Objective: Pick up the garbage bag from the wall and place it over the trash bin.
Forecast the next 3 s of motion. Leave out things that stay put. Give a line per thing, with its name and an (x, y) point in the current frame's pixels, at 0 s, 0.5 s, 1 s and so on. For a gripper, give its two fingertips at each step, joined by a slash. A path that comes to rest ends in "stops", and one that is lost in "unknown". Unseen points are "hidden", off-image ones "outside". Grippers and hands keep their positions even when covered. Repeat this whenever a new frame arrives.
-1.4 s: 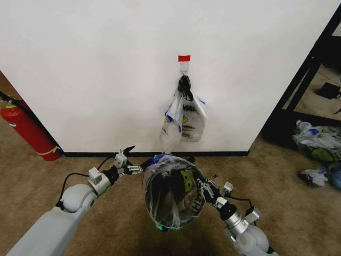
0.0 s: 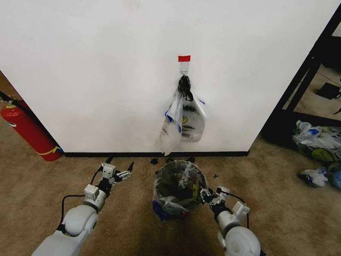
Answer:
robot's left gripper: (114, 156)/(132, 162) (115, 156)/(133, 162) (127, 157)/(144, 165) (151, 156)/(167, 168) (123, 137)/(143, 143) (99, 128)/(121, 131) (103, 131)/(124, 134)
robot's right gripper: (206, 186)/(201, 183) (207, 183)/(194, 179) (212, 183)/(199, 182) (204, 184)/(197, 188) (225, 152)/(206, 163) (250, 157)/(227, 154) (251, 160)/(228, 157)

